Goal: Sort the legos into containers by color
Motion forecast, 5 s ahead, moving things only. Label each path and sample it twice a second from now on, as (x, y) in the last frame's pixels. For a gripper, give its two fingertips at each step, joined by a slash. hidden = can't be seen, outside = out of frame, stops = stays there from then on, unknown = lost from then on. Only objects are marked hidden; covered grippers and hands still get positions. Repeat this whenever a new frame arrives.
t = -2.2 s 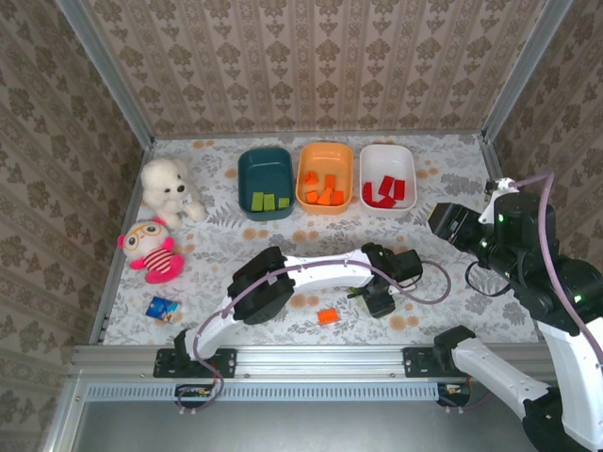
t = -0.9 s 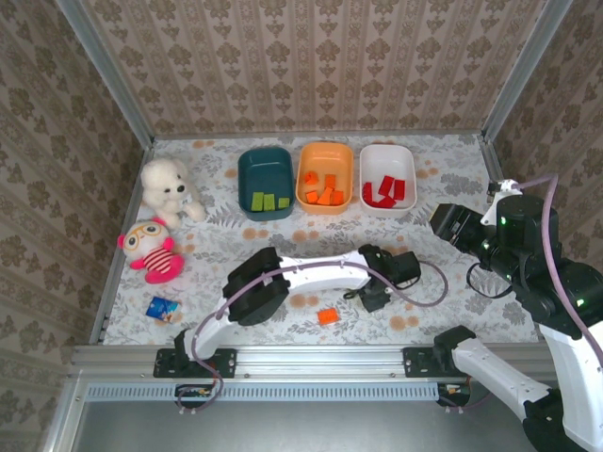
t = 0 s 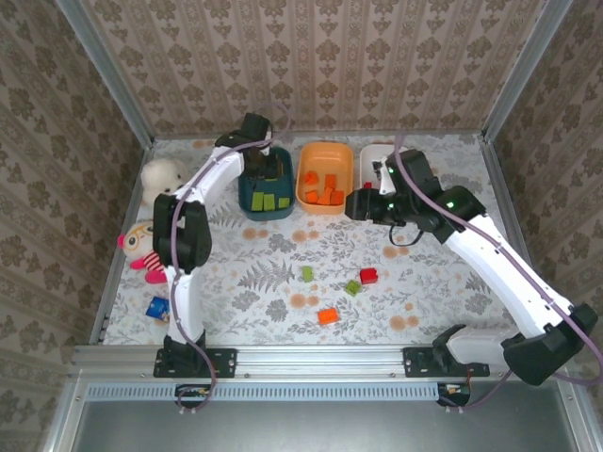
red lego brick: (368, 276) (368, 276) (368, 276) (368, 276) (368, 276) (369, 275) (369, 274) (370, 257) (371, 217) (373, 177) (372, 178)
robot's left gripper: (267, 174)/(276, 174) (264, 176)/(273, 174) (261, 184)/(273, 181) (259, 159)/(276, 154) (275, 157)/(293, 152) (283, 216)/(301, 214) (287, 218)/(305, 215) (297, 210)/(314, 207) (306, 174)/(320, 166) (305, 175)/(319, 168) (299, 196)/(315, 192)
robot's right gripper: (348, 207)/(368, 210) (322, 211)/(341, 212) (322, 217)/(341, 217) (327, 222)/(348, 219) (356, 253)/(383, 252) (359, 274)/(384, 272) (361, 276)/(378, 275) (362, 229)/(377, 230) (373, 167)/(386, 170) (370, 164)/(382, 168) (370, 157)/(387, 163)

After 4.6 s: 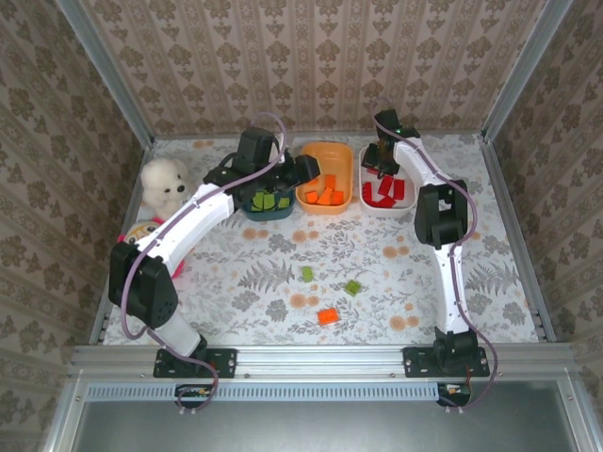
green lego brick: (352, 287) (352, 287) (352, 287) hidden hidden hidden hidden hidden hidden (264, 177) (264, 177)
robot's left gripper: (304, 178)/(318, 171) (304, 205)/(320, 204) (335, 266)/(351, 276) (348, 280)/(363, 293) (346, 283)/(358, 294) (341, 269)/(349, 275) (283, 186)/(292, 187) (258, 167)/(267, 166) (255, 178)/(269, 176) (257, 166)/(275, 162) (241, 186)/(262, 177)
robot's right gripper: (369, 165)/(382, 170) (371, 147)/(389, 154) (378, 199)/(400, 203) (384, 229)/(406, 231) (382, 228)/(404, 230) (383, 228)/(404, 230) (359, 229)/(381, 231) (322, 242)/(344, 240) (319, 245)/(342, 242) (318, 288)/(342, 274) (314, 330)/(344, 312)

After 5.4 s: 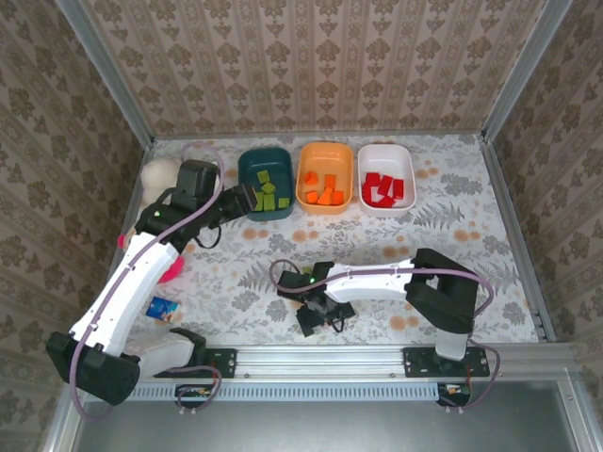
green lego brick: (307, 273) (307, 273) (307, 273) (307, 273) (307, 273) (307, 273) (307, 273) (307, 273) (307, 273) (304, 249) (277, 188)
robot's left gripper: (229, 206)/(250, 197) (231, 210)/(252, 202) (235, 218)/(255, 211) (254, 234)/(273, 228) (257, 235)/(276, 230) (263, 234)/(283, 232) (279, 253)/(301, 254) (295, 268)/(318, 269) (297, 277)/(316, 277) (302, 270)/(310, 270) (277, 181)/(283, 178)
robot's right gripper: (313, 328)/(341, 316) (317, 323)/(332, 317) (326, 246)/(342, 244) (322, 173)/(337, 175) (320, 160)/(332, 164) (314, 162)/(335, 168) (318, 133)/(340, 138) (353, 234)/(375, 233) (364, 253)/(385, 252) (361, 254)/(383, 252) (348, 231)/(370, 231)

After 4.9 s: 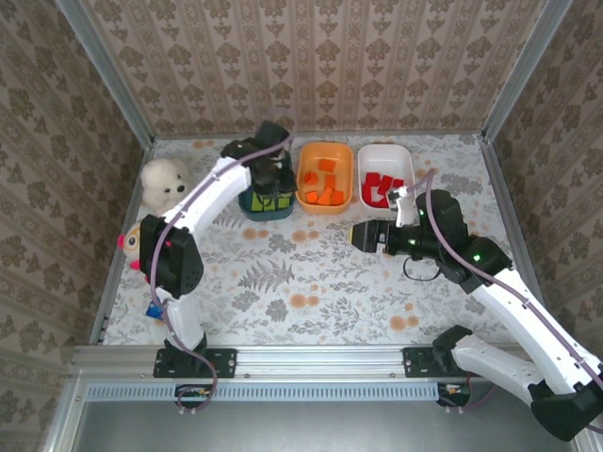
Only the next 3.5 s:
green lego brick: (276, 189) (279, 181) (285, 179) stops
robot's left gripper: (284, 194)/(292, 192) (278, 175)/(284, 173) (274, 184)/(289, 178) (254, 166)/(285, 154) (203, 238)/(239, 229) (164, 245)/(200, 241) (175, 225)/(208, 220) (177, 224)/(209, 220)
robot's right gripper: (350, 233)/(371, 233) (343, 225)/(365, 226) (344, 223)/(366, 225) (355, 203)/(387, 203) (384, 204)/(422, 208) (415, 223)/(451, 226) (411, 208)/(444, 210) (409, 211)/(442, 214)

